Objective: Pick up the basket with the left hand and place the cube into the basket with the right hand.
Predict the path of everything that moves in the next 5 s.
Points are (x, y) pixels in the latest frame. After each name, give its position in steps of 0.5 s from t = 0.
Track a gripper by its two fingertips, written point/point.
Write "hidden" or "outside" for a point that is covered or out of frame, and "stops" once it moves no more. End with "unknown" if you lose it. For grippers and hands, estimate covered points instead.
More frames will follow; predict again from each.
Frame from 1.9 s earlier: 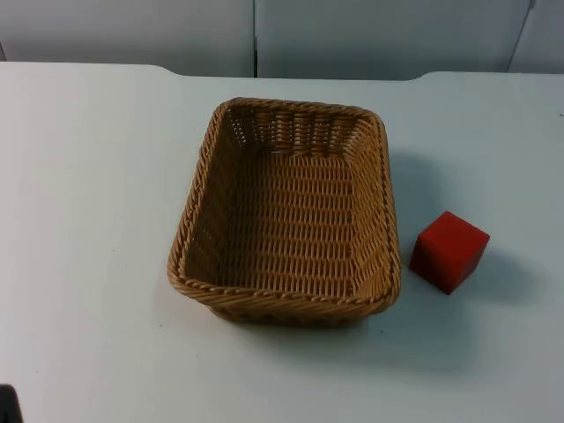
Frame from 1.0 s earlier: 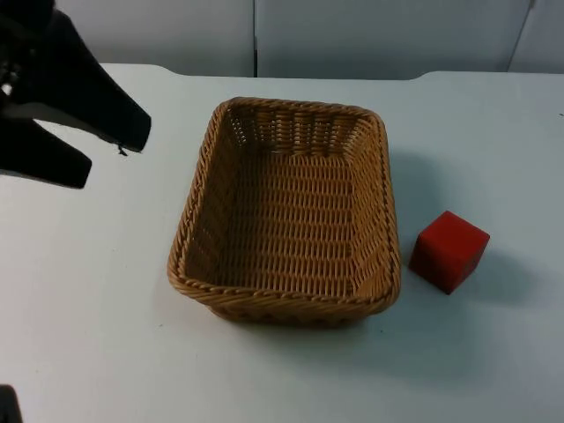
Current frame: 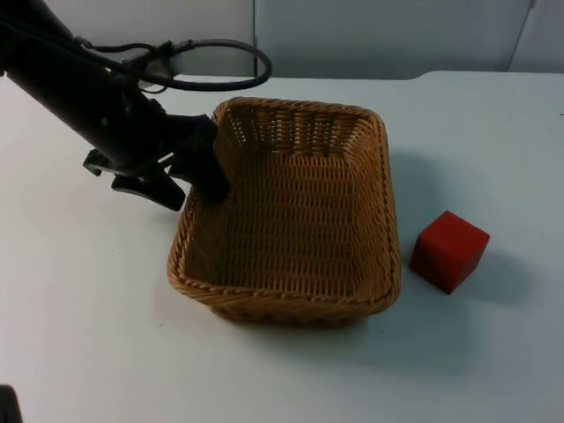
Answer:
brown wicker basket: (288, 214) (245, 164) (232, 133) (235, 125) (233, 122) (225, 111) (217, 100) (219, 117) (227, 151) (235, 186) (237, 187)
left gripper: (221, 194)/(180, 202) (183, 141)/(155, 145) (170, 109)/(148, 111) (172, 102)/(150, 104) (171, 97)/(149, 98) (167, 73)/(146, 73) (162, 49)/(142, 47) (166, 65)/(146, 61) (174, 106)/(155, 102) (183, 148)/(163, 143) (186, 150)/(166, 145)

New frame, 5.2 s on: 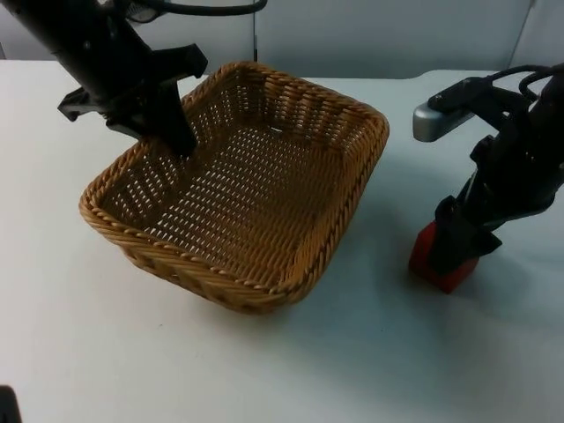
brown wicker basket: (238, 187) (240, 183) (245, 177) (249, 170) (254, 164) (256, 154) (264, 176) (281, 210) (297, 221) stops
red cube: (449, 252) (424, 223) (352, 134) (288, 72) (280, 164) (281, 159) (295, 185) (326, 215) (345, 226) stops
left gripper: (187, 151)/(167, 145) (188, 147)/(168, 142) (190, 143)/(170, 139) (193, 138)/(172, 135) (197, 131)/(176, 127) (200, 122)/(177, 120) (214, 134)/(192, 131) (223, 180)/(198, 179) (244, 175)/(197, 176) (228, 62)/(193, 63) outside
right gripper: (436, 269)/(471, 238) (407, 238)/(442, 212) (335, 157)/(371, 133) (270, 91)/(312, 69) (255, 121)/(330, 98) outside outside outside outside outside outside

